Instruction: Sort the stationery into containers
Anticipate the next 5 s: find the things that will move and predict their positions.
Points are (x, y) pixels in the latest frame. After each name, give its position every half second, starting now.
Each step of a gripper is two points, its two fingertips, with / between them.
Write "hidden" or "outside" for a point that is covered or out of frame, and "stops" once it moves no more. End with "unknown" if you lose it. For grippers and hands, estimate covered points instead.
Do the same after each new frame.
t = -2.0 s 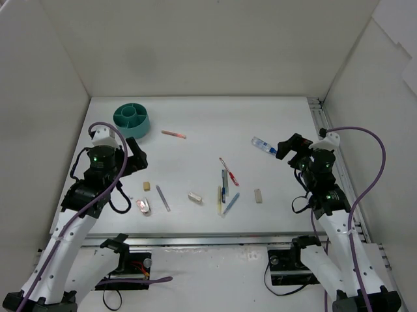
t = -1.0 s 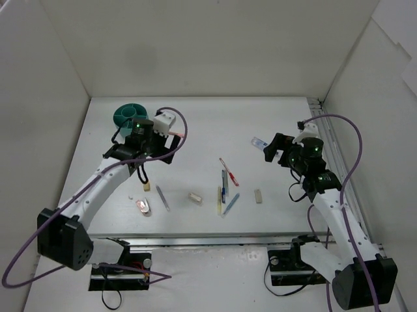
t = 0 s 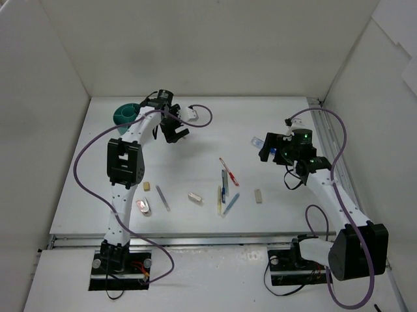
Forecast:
orange highlighter: (174, 135) (174, 135) (174, 135) (174, 135) hidden (173, 143) (174, 144) (166, 125) hidden hidden hidden
robot's left gripper: (170, 127)/(176, 143) (173, 135)/(175, 140) (178, 139)/(178, 140) (174, 132)/(177, 142) (171, 132)/(176, 144) (173, 140)/(177, 148) (175, 144)/(176, 145) (153, 105)/(155, 106) (116, 99)/(118, 99) (110, 109)/(112, 108) (111, 114)/(113, 113)
robot's right gripper: (260, 153)/(282, 155) (261, 152)/(283, 154) (263, 150)/(285, 153) (263, 151)/(285, 153) (262, 151)/(284, 154) (263, 151)/(285, 154) (265, 148)/(288, 151) (268, 146)/(291, 149) stops

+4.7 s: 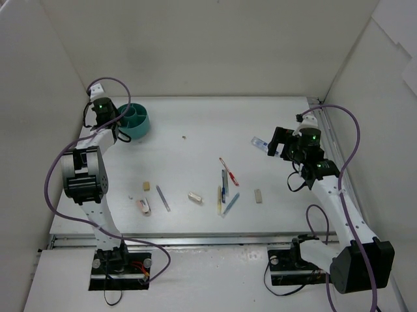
purple highlighter: (163, 198) (163, 198) (163, 198) (163, 198) (163, 198) (167, 193) (167, 162) stops
robot's left gripper: (111, 112)/(113, 111) (108, 120)/(116, 115) (119, 125)/(142, 119) (139, 182)/(164, 182) (151, 203)/(170, 200) (165, 193)/(167, 192) (166, 164)/(167, 163) (165, 161)/(167, 159) (152, 161)/(170, 155) (160, 127)/(174, 145) (160, 147)/(162, 166)
robot's right gripper: (269, 145)/(293, 149) (270, 145)/(293, 149) (265, 147)/(288, 149) (257, 147)/(278, 148) (257, 148)/(277, 149) (259, 148)/(280, 150) (262, 149)/(284, 152) (264, 150)/(286, 153) (265, 149)/(287, 152) (261, 150)/(283, 152) (261, 148)/(283, 150)

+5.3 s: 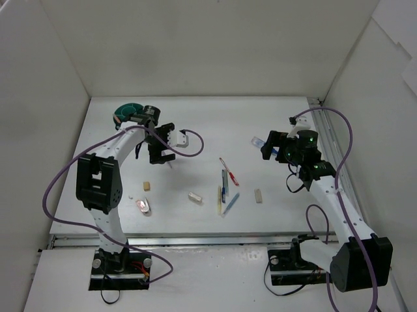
purple highlighter: (167, 160) (167, 160) (169, 158) (167, 145) (145, 123) (115, 109) hidden hidden (120, 121) stops
robot's left gripper: (162, 143)/(162, 164) (171, 148)/(169, 168) (170, 156)/(169, 165) (172, 160)/(172, 162) (146, 109)/(148, 110) (114, 102)/(116, 101) (110, 109)/(112, 108) (111, 117)/(119, 113) (133, 100)/(157, 102) (198, 134)/(210, 154) (216, 176)/(229, 194)
robot's right gripper: (262, 149)/(284, 150) (263, 149)/(285, 150) (263, 149)/(286, 151) (265, 148)/(287, 150) (271, 144)/(295, 146) (273, 144)/(297, 147) (274, 145)/(298, 147) (274, 145)/(299, 148) (274, 148)/(298, 151) (276, 158)/(299, 165) (275, 164)/(298, 171)

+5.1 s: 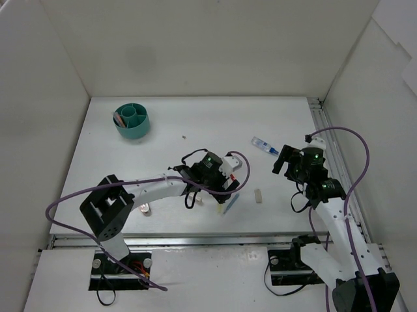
yellow highlighter: (220, 200) (215, 197) (209, 192) (202, 186) (169, 161) (160, 159) (160, 167) (160, 170) (157, 173) stops
white wrapped eraser: (195, 198) (193, 197) (191, 195) (188, 193) (180, 186) stops
robot's left gripper: (214, 180)/(228, 196) (204, 186)/(220, 199) (207, 190)/(217, 197) (202, 183)/(204, 184) (168, 152)/(170, 151) (158, 159)/(160, 157) (150, 168)/(162, 159) (154, 140)/(175, 152) (157, 129)/(161, 153) (157, 160)/(156, 181) (162, 166)/(161, 185)

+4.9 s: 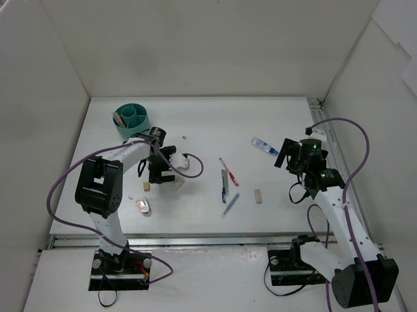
yellow highlighter: (157, 173) (159, 173) (160, 160) (129, 124) (117, 114) (117, 118) hidden hidden (118, 123) stops
robot's left gripper: (162, 164)/(160, 184) (164, 172)/(163, 178) (168, 165)/(168, 167) (139, 106)/(141, 107) (115, 92)/(117, 91) (110, 102)/(112, 101) (110, 113)/(113, 111) (102, 123)/(122, 113) (162, 115)/(182, 133) (204, 179)/(219, 197) (217, 201)/(231, 216)
robot's right gripper: (279, 159)/(303, 166) (282, 159)/(307, 167) (285, 158)/(310, 167) (290, 157)/(315, 166) (292, 157)/(318, 166) (293, 156)/(318, 165) (295, 158)/(320, 167) (294, 159)/(320, 169) (287, 162)/(312, 170) (282, 167)/(306, 174) (283, 169)/(307, 178)

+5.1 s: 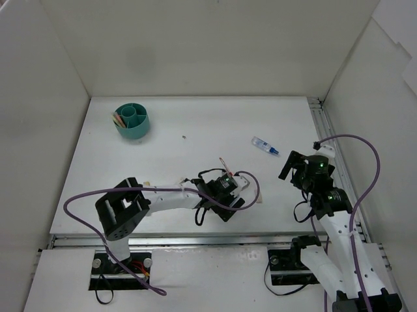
light blue highlighter: (231, 204) hidden hidden hidden (203, 174) (201, 172) (199, 168) (199, 152) (199, 147) (196, 145) (184, 134)
robot's left gripper: (216, 203)/(229, 216) (223, 214)/(224, 216) (209, 195)/(211, 197) (200, 182)/(201, 183) (195, 188)/(197, 188) (195, 186)/(197, 187) (183, 169)/(200, 176) (177, 151)/(196, 152) (182, 138)/(199, 139) (200, 137)/(201, 137) (175, 117)/(178, 117)
robot's right gripper: (284, 169)/(308, 178) (286, 169)/(310, 179) (267, 171)/(290, 173) (224, 181)/(234, 159) (211, 177)/(212, 151) (210, 179)/(209, 174) (204, 172)/(205, 169) (200, 161)/(201, 159) (199, 159)/(201, 157) (198, 158)/(199, 156) (195, 158)/(213, 141)

